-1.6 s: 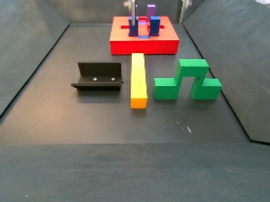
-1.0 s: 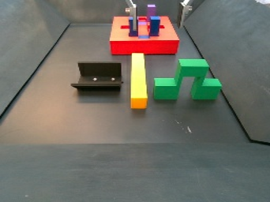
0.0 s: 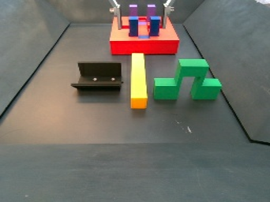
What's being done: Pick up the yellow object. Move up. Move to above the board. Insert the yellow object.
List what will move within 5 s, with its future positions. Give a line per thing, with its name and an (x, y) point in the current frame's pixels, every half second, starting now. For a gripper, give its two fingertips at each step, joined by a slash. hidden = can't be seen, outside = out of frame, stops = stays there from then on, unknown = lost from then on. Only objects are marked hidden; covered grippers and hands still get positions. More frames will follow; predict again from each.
gripper: (120, 26)/(160, 26) (117, 30)/(156, 30) (122, 52)/(156, 53) (121, 67)/(152, 68) (122, 72)/(152, 73) (123, 76)/(153, 77) (124, 78)/(153, 79) (130, 79)/(148, 80) (132, 79)/(145, 79) (134, 81)/(147, 81) (134, 80)/(147, 80)

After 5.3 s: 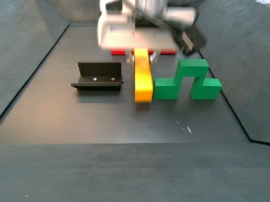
yellow bar: (143, 71) (146, 37) hidden hidden hidden hidden (137, 1) (142, 4) (143, 9) (143, 14) (143, 21)
gripper: (134, 72)/(147, 72) (135, 36)/(151, 37) outside outside outside outside outside (139, 6)/(150, 6) (136, 9)/(146, 9) (137, 14)/(147, 14) (137, 24)/(147, 23)

